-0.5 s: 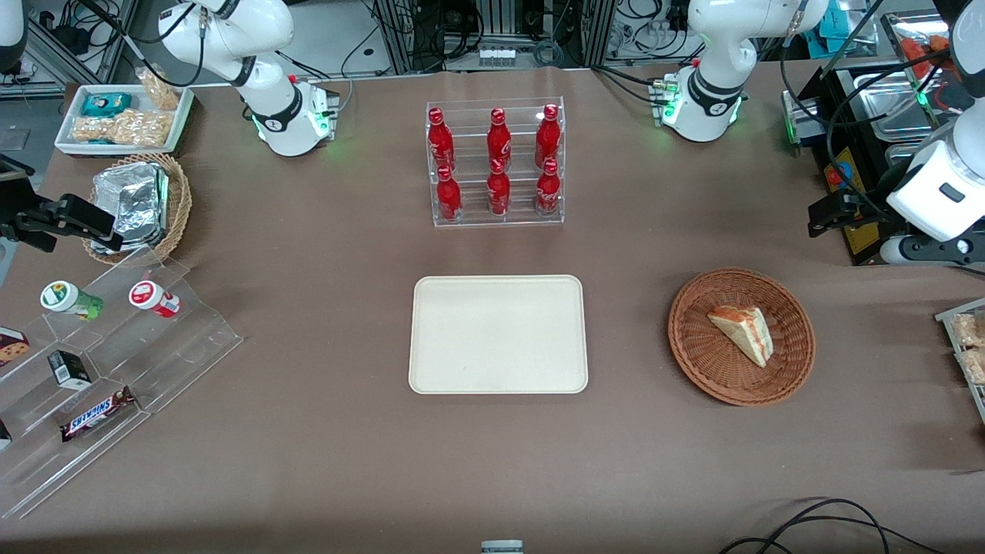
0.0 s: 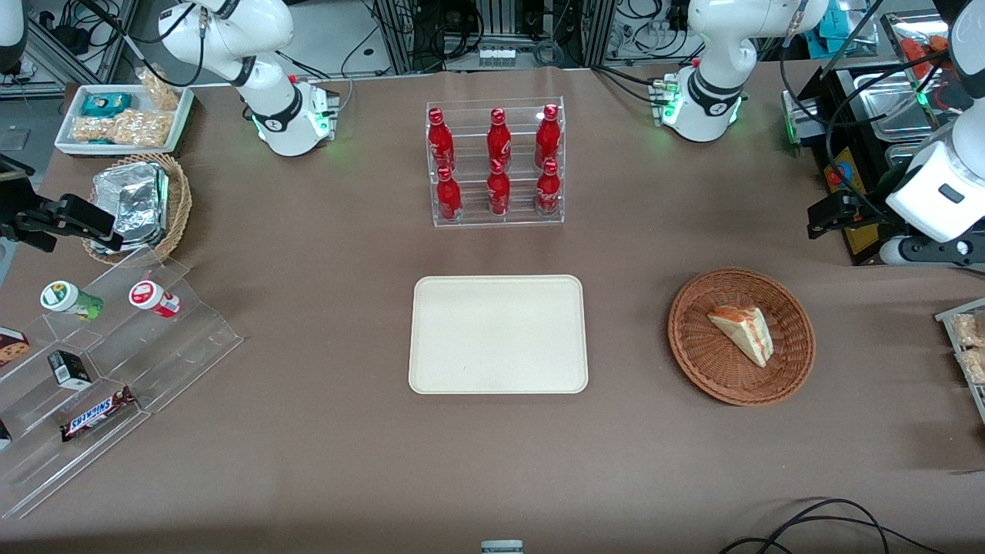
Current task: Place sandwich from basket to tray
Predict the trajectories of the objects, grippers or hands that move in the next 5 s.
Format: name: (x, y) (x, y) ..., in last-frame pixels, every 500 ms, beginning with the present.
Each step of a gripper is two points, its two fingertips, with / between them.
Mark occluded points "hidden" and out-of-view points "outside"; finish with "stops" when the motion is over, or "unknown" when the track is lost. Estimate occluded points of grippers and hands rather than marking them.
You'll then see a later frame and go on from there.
triangular sandwich: (743, 332) (743, 332) (743, 332) (743, 332) (743, 332) (749, 334) (668, 348) (582, 363) (536, 354) (498, 345) (498, 339)
gripper: (813, 233)/(876, 234) (804, 238)/(865, 238) (760, 291)/(810, 280) (742, 322)/(777, 296) (729, 328)/(753, 299) (741, 327)/(750, 315) (687, 316)/(695, 307) (570, 331)/(576, 328) (510, 325)/(516, 324) (499, 317)/(505, 317) (484, 314)/(511, 311)

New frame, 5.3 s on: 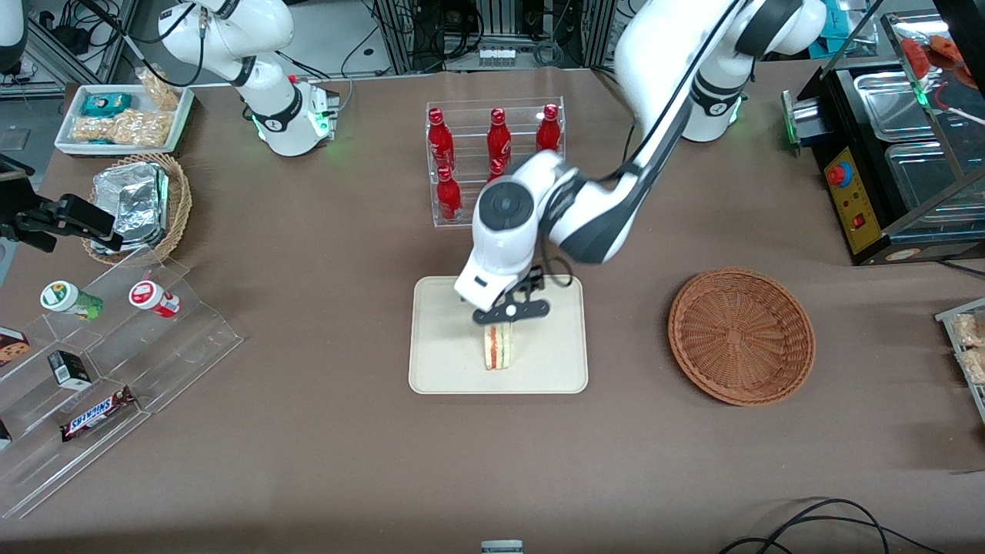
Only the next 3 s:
gripper: (481, 301)/(525, 294) (556, 289)/(605, 272) (654, 289)/(705, 275) (754, 240)/(812, 235) (775, 235)/(834, 229) (786, 230)/(846, 223) (803, 231)/(864, 222)

